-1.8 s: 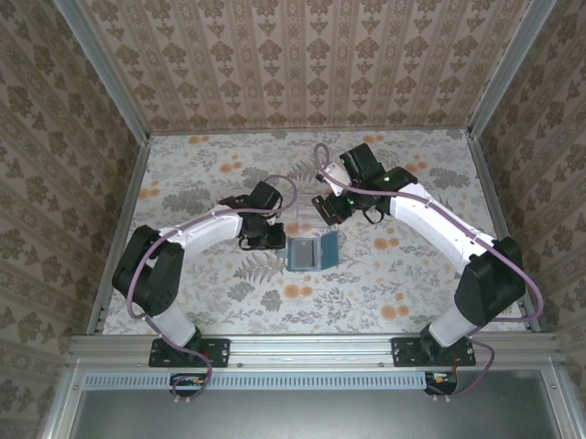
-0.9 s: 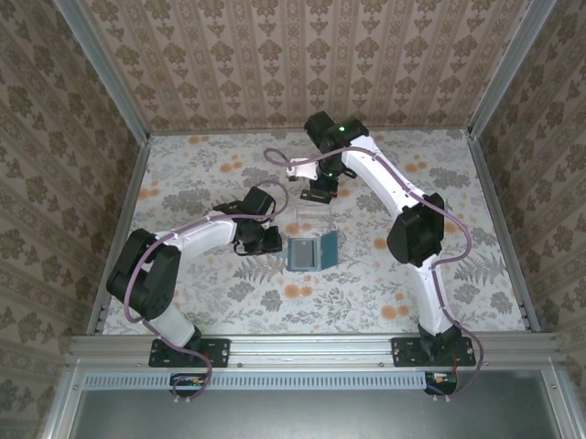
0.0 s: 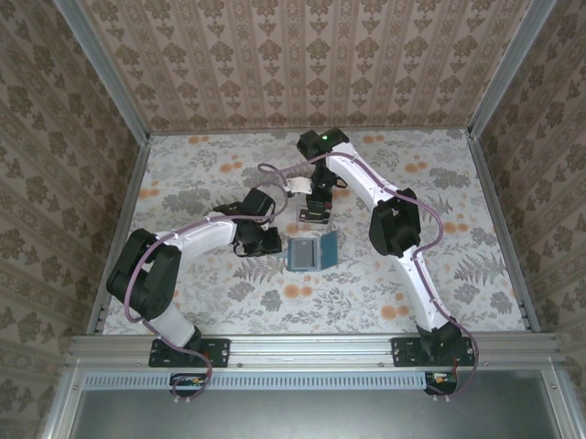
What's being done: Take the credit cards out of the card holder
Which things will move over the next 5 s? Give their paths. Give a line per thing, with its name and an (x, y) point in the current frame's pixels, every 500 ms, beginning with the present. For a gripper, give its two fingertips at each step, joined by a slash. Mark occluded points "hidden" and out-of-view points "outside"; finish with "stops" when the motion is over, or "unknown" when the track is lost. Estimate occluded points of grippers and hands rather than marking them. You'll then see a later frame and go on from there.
robot's left gripper: (273, 251)/(278, 250) (273, 252)/(277, 251) (272, 252)/(277, 252) (273, 251)/(277, 251) (284, 247)/(287, 247) (285, 253)/(287, 253) stops
robot's right gripper: (314, 213)/(314, 212) (313, 220)/(314, 218) (312, 212)/(313, 207) (311, 204)/(313, 198) (316, 203)/(321, 200) (308, 236)/(313, 237) (299, 242)/(304, 243) (293, 248)/(299, 249) (296, 249)/(309, 251) (314, 251)/(332, 251) (323, 248)/(330, 248)

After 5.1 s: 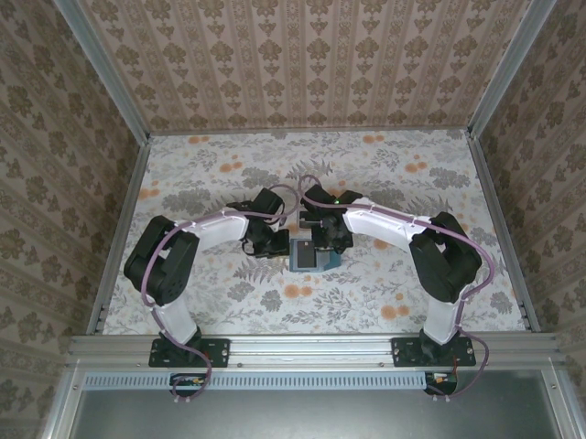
robot's left gripper: (285, 255)/(286, 255) (296, 249)/(297, 249) (297, 250)/(299, 250) (298, 248)/(299, 248) (303, 245)/(304, 245) (301, 250)/(301, 250) stops
robot's right gripper: (324, 248)/(331, 248) (332, 250)/(346, 249) (336, 253)/(347, 251) (330, 243)/(341, 242) (319, 241)/(323, 243) (311, 245)/(316, 247) (310, 245)/(319, 248) (316, 245)/(325, 248) (317, 246)/(326, 249) (317, 250)/(325, 253) (314, 251)/(321, 253)

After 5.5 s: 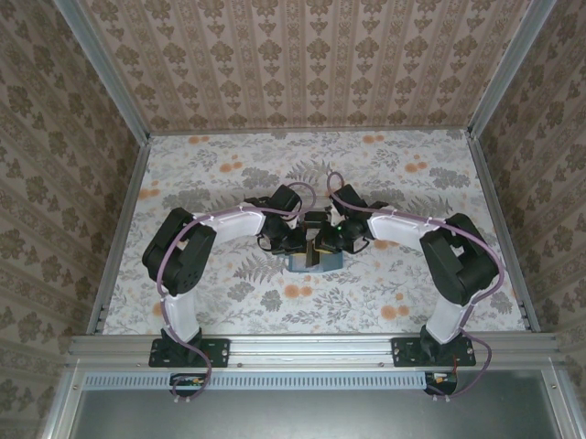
black credit card: (312, 253) (319, 240) (326, 226) (321, 218) (315, 212) (313, 214) stops
robot's left gripper: (303, 253)/(303, 253) (301, 253)/(302, 253) (295, 248)/(295, 248) (280, 249)/(280, 249) (266, 243)/(266, 243) (258, 246)/(259, 246) (258, 247)/(259, 247) (270, 240)/(271, 240) (285, 246)/(286, 246) (291, 249)/(292, 249) (285, 257)/(285, 257)
robot's right gripper: (316, 248)/(318, 249) (328, 244)/(329, 244) (329, 221)/(329, 221) (323, 217)/(323, 217) (313, 206)/(313, 206) (311, 213)/(311, 213) (312, 218)/(312, 213) (314, 207)/(317, 200) (316, 214)/(322, 208) (314, 222)/(320, 221) (310, 236)/(317, 237)

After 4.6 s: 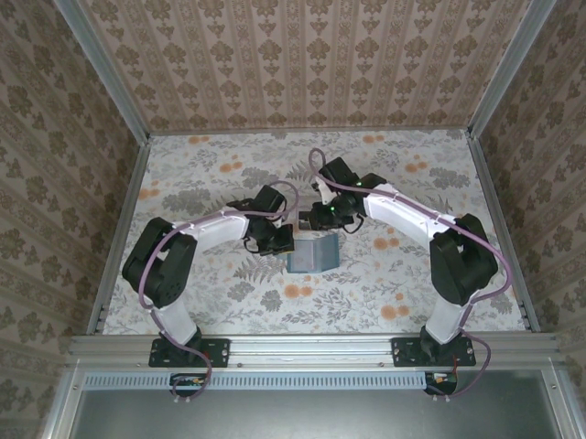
robot's right gripper: (314, 225)/(320, 225) (308, 237)/(315, 239) (296, 244)/(302, 247) (293, 252)/(300, 254) (299, 253)/(312, 256) (306, 253)/(322, 254) (316, 254)/(331, 253) (327, 253)/(343, 251) (323, 244)/(333, 244) (309, 246)/(314, 247) (305, 249)/(311, 250)

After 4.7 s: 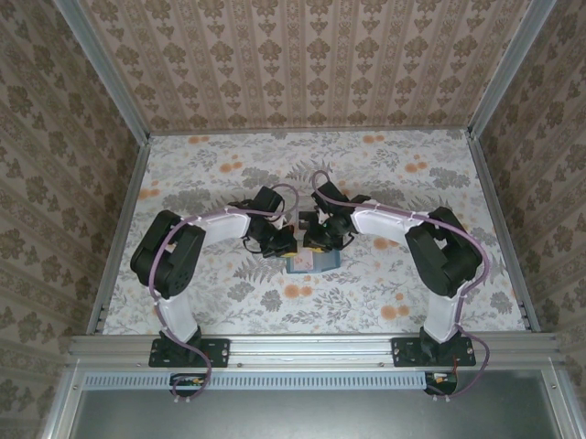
pale pink credit card: (304, 256) (306, 256) (307, 256) (307, 256) (307, 256) (307, 256) (309, 255) (313, 255) (322, 255) stops
robot's right gripper: (307, 247)/(312, 248) (306, 250)/(312, 252) (309, 249)/(316, 251) (310, 250)/(317, 252) (311, 252)/(318, 254) (309, 252)/(313, 254) (310, 251)/(311, 252) (321, 248)/(322, 249) (329, 247)/(330, 247) (323, 245)/(326, 246) (323, 248)/(325, 248)

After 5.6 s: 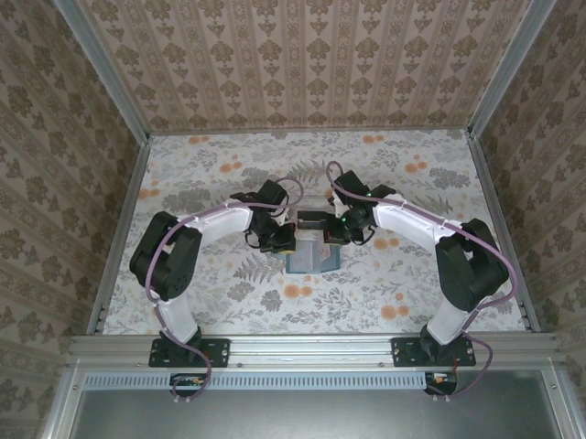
pale pink credit card: (324, 249) (318, 229) (315, 208) (315, 198) (314, 198) (313, 203) (313, 207) stops
robot's left gripper: (292, 251)/(292, 251) (281, 248)/(282, 248) (274, 248)/(275, 248) (271, 247)/(272, 247) (270, 249)/(271, 248) (269, 248)/(270, 248) (269, 248)/(270, 248) (268, 249)/(269, 248) (268, 249)/(269, 248) (268, 248)/(269, 247) (274, 249)/(275, 248)
robot's right gripper: (327, 241)/(328, 242) (324, 224)/(324, 224) (320, 207)/(320, 206) (318, 199)/(318, 198) (316, 197)/(316, 196) (314, 204)/(314, 203) (314, 206)/(314, 204) (312, 196)/(312, 193) (312, 197)/(312, 193) (314, 202)/(314, 198) (312, 196)/(314, 191)

